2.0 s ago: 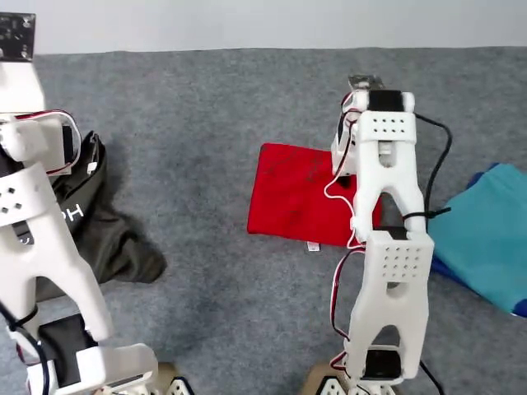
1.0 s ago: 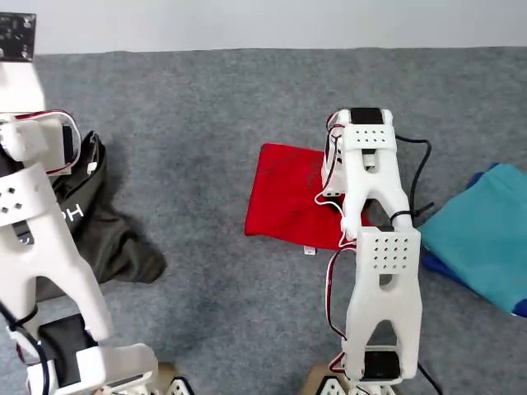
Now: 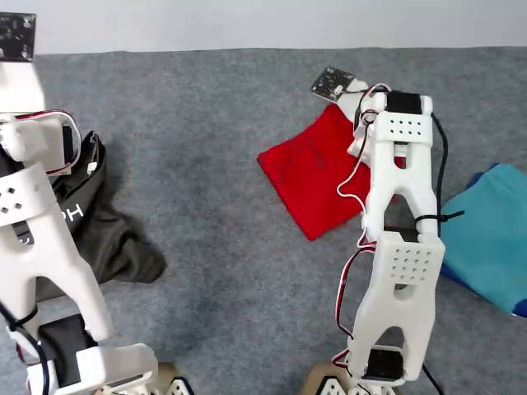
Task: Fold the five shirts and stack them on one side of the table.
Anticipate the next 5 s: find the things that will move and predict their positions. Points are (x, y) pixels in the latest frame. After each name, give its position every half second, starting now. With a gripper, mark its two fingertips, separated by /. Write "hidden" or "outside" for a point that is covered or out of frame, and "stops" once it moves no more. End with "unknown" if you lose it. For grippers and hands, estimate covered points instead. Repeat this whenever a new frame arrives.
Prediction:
folded red shirt: (329, 170) (330, 167) (331, 165) (331, 165) (332, 164) (333, 160) (333, 157) (385, 137) (433, 170) (470, 204) (494, 235)
right gripper: (372, 152)/(380, 146) (373, 135)/(389, 130) (361, 127)/(388, 128) (335, 133)/(369, 149) (329, 147)/(355, 165) (339, 148)/(349, 155) (352, 148)/(359, 152) (401, 123)/(409, 127) (458, 143)/(465, 148) (499, 183)/(503, 189) (524, 207)/(525, 214)

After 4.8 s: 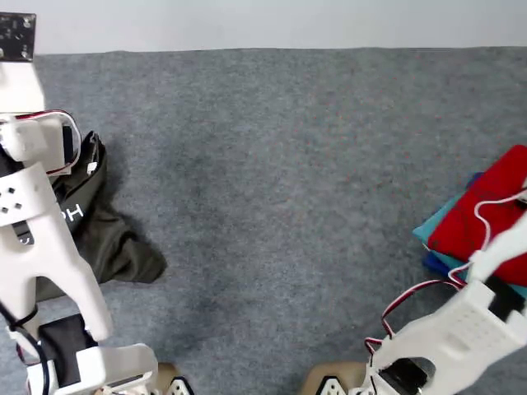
folded red shirt: (492, 225) (497, 249) (496, 255) (494, 261) stops
left gripper: (40, 160)/(25, 162) (40, 160)/(25, 162) (40, 160)/(25, 162) (40, 160)/(25, 162) (40, 160)/(25, 162) (40, 160)/(25, 162) (40, 160)/(25, 162) (42, 171)/(20, 169) (45, 181)/(16, 176) (48, 191)/(12, 183) (78, 199)/(36, 181)
right gripper: (524, 207)/(525, 214) outside outside (482, 221)/(498, 237) (517, 211)/(525, 225) (511, 216)/(524, 230) (520, 222)/(525, 234) (508, 225)/(515, 235) (495, 228)/(504, 237) (483, 230)/(492, 239) (473, 244)/(483, 250)

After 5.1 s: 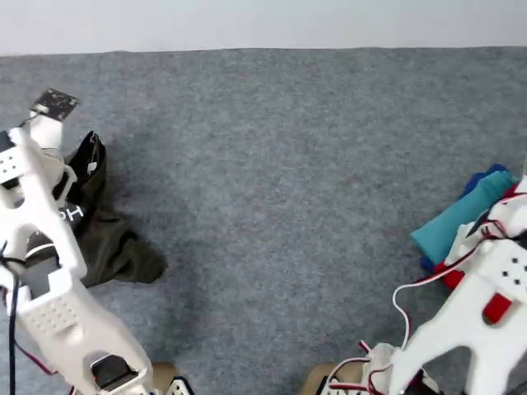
dark olive printed shirt: (72, 232) (76, 232) (136, 176) (240, 161) (254, 183) (251, 197) stops
left gripper: (82, 200)/(41, 181) (77, 194)/(70, 189) (162, 102)/(152, 97) (215, 51)/(202, 46) (257, 76)/(245, 71) (233, 126)/(198, 118) (148, 132)/(124, 132) (154, 183)/(130, 178) (201, 239)/(171, 227) (210, 269)/(178, 248) (200, 262)/(179, 248)
right gripper: (472, 245)/(482, 252) (471, 249)/(481, 255) (467, 250)/(477, 256) (451, 248)/(461, 252) (436, 245)/(446, 249) (425, 244)/(435, 245) (349, 221)/(361, 217) (324, 201)/(339, 198) (367, 182)/(382, 182) (400, 195)/(415, 196) (411, 205)/(426, 206)

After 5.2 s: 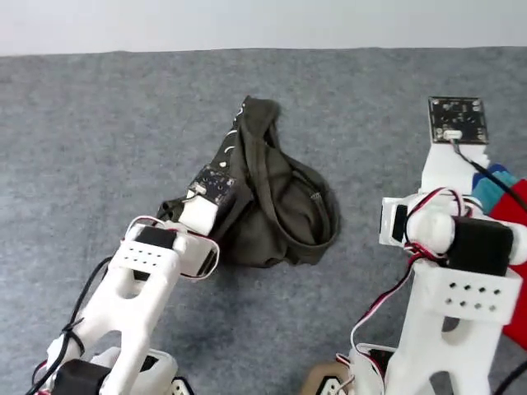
dark olive printed shirt: (251, 197) (231, 203) (211, 208) (183, 225) (183, 225) (183, 225) (184, 225) (186, 230) (187, 219) (189, 227) (189, 227)
left gripper: (189, 251)/(181, 246) (136, 242)/(127, 238) (82, 232)/(73, 230) (48, 260)/(40, 258) (49, 261)/(41, 258) (49, 261)/(41, 258) (56, 266)/(48, 263) (54, 262)/(46, 259) (53, 249)/(45, 247) (50, 238)/(41, 236) (52, 237)/(44, 235)
right gripper: (413, 207)/(427, 207) (397, 198)/(412, 198) (381, 190)/(396, 189) (291, 165)/(310, 158) (210, 167)/(234, 156) (183, 179)/(211, 162) (184, 193)/(196, 184) (198, 174)/(205, 168) (237, 135)/(249, 128) (269, 130)/(294, 115) (193, 162)/(217, 142)

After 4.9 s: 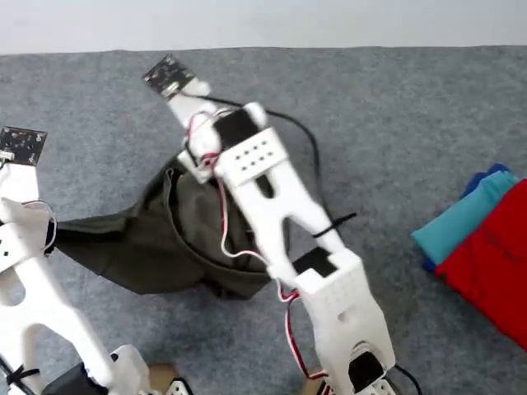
dark olive printed shirt: (189, 227) (189, 227) (192, 222) (194, 218) (198, 203) (210, 149) (201, 117) (209, 125) (223, 176) (235, 243) (231, 206)
left gripper: (51, 236)/(43, 234) (56, 242)/(48, 239) (61, 235)/(53, 233) (67, 228)/(58, 226) (67, 204)/(58, 202) (47, 111)/(36, 109) (11, 28)/(6, 25) outside outside outside (84, 97)/(72, 91)
right gripper: (199, 158)/(224, 138) (168, 178)/(189, 158) (193, 152)/(210, 137) (219, 126)/(230, 116) (255, 93)/(263, 88) (336, 33)/(346, 29) (368, 4)/(379, 3) (424, 0)/(438, 0) (464, 25)/(480, 24) (482, 66)/(499, 64) (400, 84)/(412, 80)

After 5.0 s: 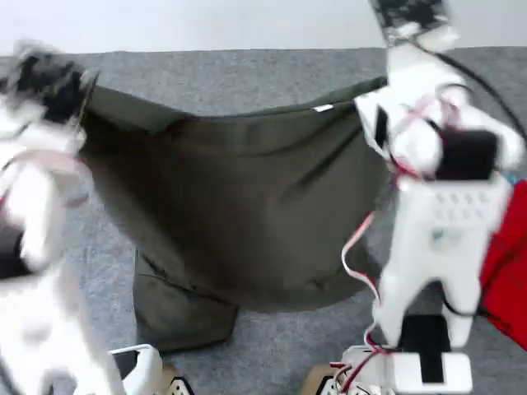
dark olive printed shirt: (231, 206) (247, 206) (249, 186) (251, 181) (251, 205) (253, 221) (254, 229) (254, 235) (254, 236) stops
left gripper: (84, 97)/(72, 91) (132, 99)/(123, 95) (148, 70)/(139, 66) (147, 63)/(140, 59) (152, 104)/(145, 98) (167, 159)/(162, 153) (173, 212)/(167, 206) (173, 256)/(168, 249) (168, 267)/(162, 260) (174, 311)/(165, 301) (165, 313)/(142, 290)
right gripper: (400, 84)/(412, 80) (372, 77)/(381, 73) (370, 49)/(378, 45) (377, 54)/(385, 51) (388, 95)/(396, 91) (384, 145)/(392, 140) (385, 179)/(392, 173) (388, 205)/(396, 200) (395, 221)/(403, 216) (401, 224)/(411, 217) (399, 228)/(420, 212)

